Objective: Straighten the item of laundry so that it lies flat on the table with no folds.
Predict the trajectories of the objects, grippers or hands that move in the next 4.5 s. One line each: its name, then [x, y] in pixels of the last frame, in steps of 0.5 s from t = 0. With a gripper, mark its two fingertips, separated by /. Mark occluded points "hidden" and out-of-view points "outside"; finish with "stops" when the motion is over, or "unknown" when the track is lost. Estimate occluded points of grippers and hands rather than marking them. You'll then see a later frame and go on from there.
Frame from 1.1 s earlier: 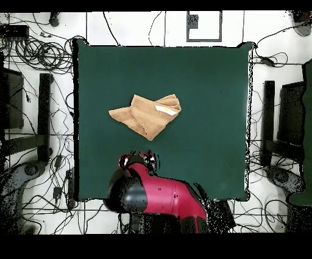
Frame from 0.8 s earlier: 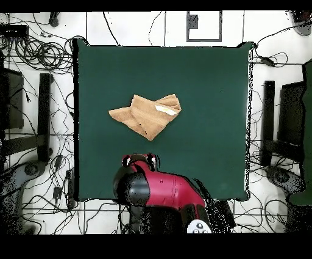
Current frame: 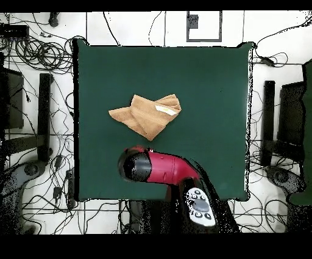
gripper: [137, 150]/[146, 150] [131, 151]/[140, 151] [128, 153]/[138, 153] [133, 139]/[143, 139] [142, 121]/[152, 120] [143, 115]/[154, 114] [142, 127]/[153, 126] [151, 130]/[161, 130] [144, 131]/[154, 132] [129, 132]/[139, 132]

